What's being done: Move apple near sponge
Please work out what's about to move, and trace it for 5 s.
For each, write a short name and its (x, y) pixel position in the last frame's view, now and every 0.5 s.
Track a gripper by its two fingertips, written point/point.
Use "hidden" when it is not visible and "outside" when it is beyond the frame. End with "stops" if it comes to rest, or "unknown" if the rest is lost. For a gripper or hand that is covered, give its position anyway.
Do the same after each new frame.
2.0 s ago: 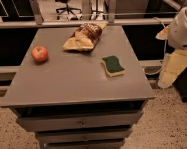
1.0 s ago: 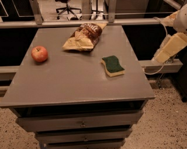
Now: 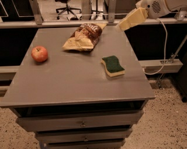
robot gripper with yellow fingers: (117, 29)/(129, 15) (113, 27)/(124, 15) outside outside outside (63, 23)/(72, 16) (63, 26)/(71, 19) (63, 36)/(72, 26) (61, 38)/(70, 28) (59, 41)/(68, 31) (54, 45)/(64, 33)

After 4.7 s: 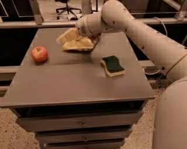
red apple: (40, 54) (40, 54) (40, 54) (40, 54) (40, 54) (40, 54) (40, 54) (40, 54) (41, 53) (44, 50) (48, 44)
robot gripper with yellow fingers: (58, 42)/(67, 31) (52, 46)/(62, 34) (47, 50)/(57, 37) (43, 54)/(53, 40) (41, 58)/(49, 43) (38, 61)/(46, 46) (37, 62)/(44, 47) (38, 61)/(43, 48) (42, 59)/(45, 48) (46, 56)/(48, 45) (49, 50)/(52, 39)

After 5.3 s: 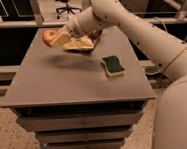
red apple: (51, 38) (65, 42) (76, 45) (83, 49) (87, 52) stops
robot gripper with yellow fingers: (52, 45)/(55, 34) (66, 48)/(69, 37) (77, 51)/(80, 40) (83, 54)/(87, 44) (87, 57)/(91, 48) (86, 57)/(90, 48) (86, 58)/(90, 49) (84, 61)/(91, 44) (84, 62)/(93, 45) (88, 64)/(97, 51) (97, 70)/(104, 62)

